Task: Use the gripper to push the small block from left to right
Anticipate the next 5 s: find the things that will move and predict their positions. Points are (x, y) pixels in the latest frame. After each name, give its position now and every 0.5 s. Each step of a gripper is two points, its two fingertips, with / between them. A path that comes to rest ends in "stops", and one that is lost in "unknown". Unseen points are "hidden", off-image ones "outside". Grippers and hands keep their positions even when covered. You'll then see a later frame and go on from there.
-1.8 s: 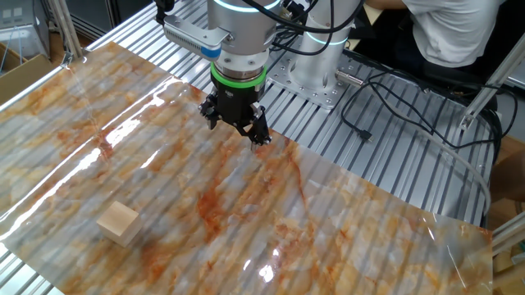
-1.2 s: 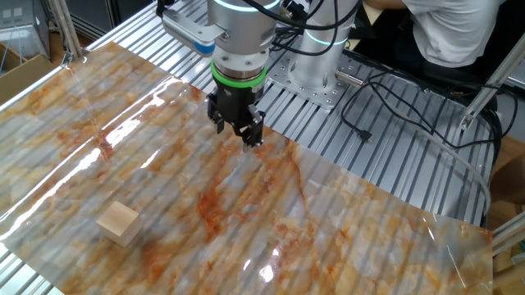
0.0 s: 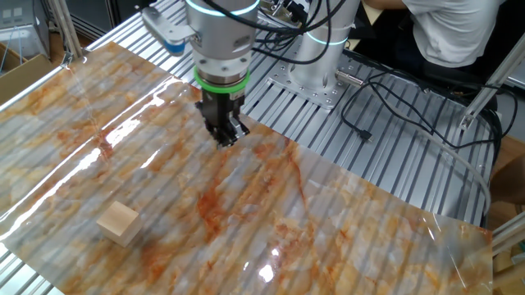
gripper: (221, 148)/(221, 148) (202, 154)/(202, 154) (182, 159)/(182, 159) (160, 166)/(160, 166) (155, 167)/(155, 167) (155, 173)/(155, 173) stops

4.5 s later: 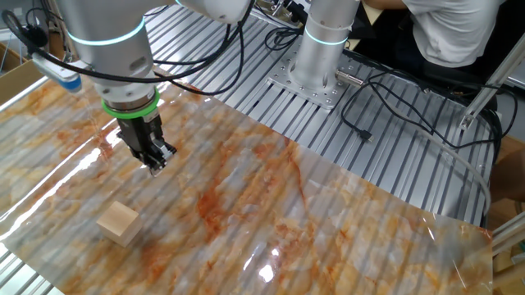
gripper: (155, 173)/(155, 173) (156, 172)/(156, 172) (156, 172)/(156, 172) (156, 172)/(156, 172) (156, 171)/(156, 171) (148, 176)/(148, 176) (140, 181)/(140, 181) (133, 184)/(133, 184) (114, 187)/(114, 187) (86, 192)/(86, 192) (75, 197)/(75, 197)

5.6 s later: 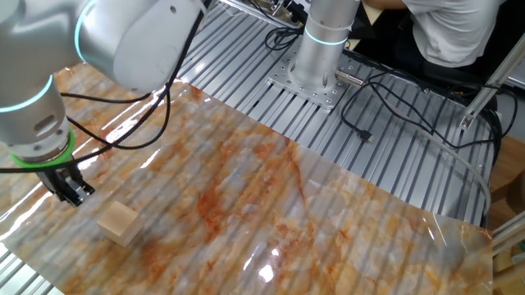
small wooden block: (120, 223) (120, 223) (120, 223) (120, 223) (120, 223) (120, 223) (120, 223) (121, 224) (126, 227) (133, 234) (140, 243)
gripper: (76, 205)/(76, 205) (82, 209)/(82, 209) (84, 212)/(84, 212) (86, 215)/(86, 215) (90, 215)/(90, 215) (97, 213)/(97, 213) (101, 215)/(101, 215) (108, 214)/(108, 214) (116, 215)/(116, 215) (122, 221)/(122, 221) (130, 227)/(130, 227)

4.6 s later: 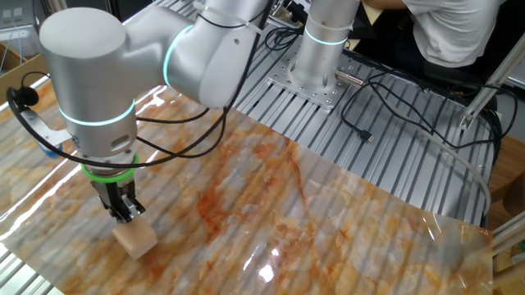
small wooden block: (135, 236) (141, 244) (147, 248) (150, 255) (150, 255) (150, 255) (150, 257) (152, 261) stops
gripper: (122, 221)/(122, 221) (130, 227)/(130, 227) (144, 231)/(144, 231) (145, 236)/(145, 236) (141, 236)/(141, 236) (137, 237)/(137, 237) (132, 245)/(132, 245) (134, 249)/(134, 249) (139, 246)/(139, 246) stops

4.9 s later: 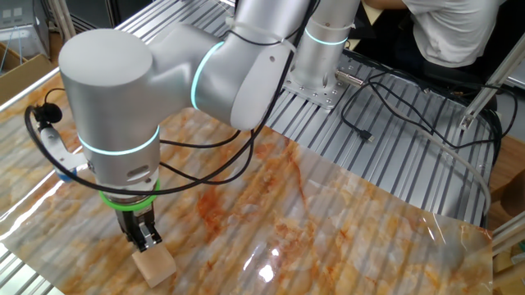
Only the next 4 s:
gripper: (141, 246)/(141, 246) (140, 247)/(140, 247) (140, 247)/(140, 247) (140, 247)/(140, 247) (140, 247)/(140, 247) (142, 242)/(142, 242) (139, 229)/(139, 229) (127, 200)/(127, 200) (124, 185)/(124, 185)

